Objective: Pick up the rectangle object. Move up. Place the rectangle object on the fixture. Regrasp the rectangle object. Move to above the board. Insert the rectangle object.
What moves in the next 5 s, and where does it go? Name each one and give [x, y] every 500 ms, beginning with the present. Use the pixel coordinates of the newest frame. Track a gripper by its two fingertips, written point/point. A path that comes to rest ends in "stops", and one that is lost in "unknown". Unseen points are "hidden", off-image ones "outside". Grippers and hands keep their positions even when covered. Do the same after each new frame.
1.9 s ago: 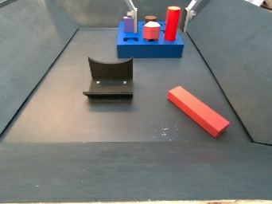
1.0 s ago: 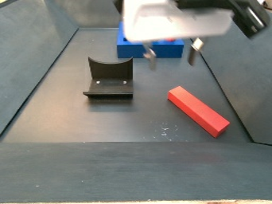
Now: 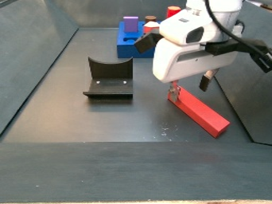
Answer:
red rectangular block: [198, 111] [198, 111] [198, 111] [203, 110] [205, 108] [205, 105] [207, 102] [211, 93] [214, 82] [220, 69] [210, 59]
gripper: [176, 99]/[201, 90] [175, 102]/[198, 92] [176, 103]/[198, 93] [178, 104]/[200, 94] [184, 101]/[194, 97] [185, 101]/[195, 97] [186, 95]/[196, 91] [188, 85]/[199, 81] [190, 75]/[201, 70] [194, 61]/[205, 57] [200, 42]/[212, 39]

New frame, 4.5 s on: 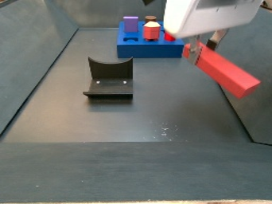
red rectangular block: [220, 69] [210, 59] [200, 48] [189, 40] [171, 40] [153, 32] [140, 27] [129, 27] [121, 33] [113, 40] [112, 57]
gripper: [194, 61]/[205, 57] [200, 42]/[212, 39] [185, 34]/[200, 33] [168, 33]/[184, 33] [154, 34]/[171, 34] [140, 22]/[156, 23] [130, 16]/[145, 16] [119, 13]/[135, 13] [111, 11]/[126, 11] [106, 20]/[120, 20] [106, 44]/[120, 44]

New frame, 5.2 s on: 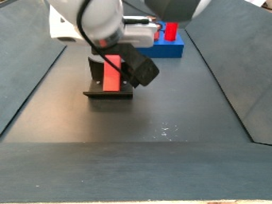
gripper: [106, 49]/[120, 49] [95, 39]/[126, 40] [91, 13]/[126, 14] outside outside outside outside outside outside outside [92, 17]/[126, 14]

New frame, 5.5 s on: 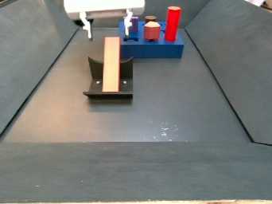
red rectangular block: [111, 64] [108, 61] [95, 44] [82, 20] [99, 3] [131, 0] hidden hidden hidden hidden hidden
gripper: [94, 40]/[126, 37] [104, 52]/[118, 51] [87, 30]/[102, 28] outside outside outside outside outside outside outside outside

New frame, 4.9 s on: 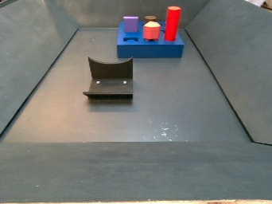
red rectangular block: hidden hidden hidden hidden hidden hidden [139, 0] [140, 1] [136, 2] [131, 4] [130, 5]

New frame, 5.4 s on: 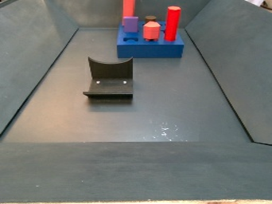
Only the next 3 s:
red rectangular block: [129, 6] [132, 6] [134, 7] [136, 6] [138, 7] [139, 11] [139, 15]
gripper: outside outside outside outside outside outside [134, 6]/[143, 6]

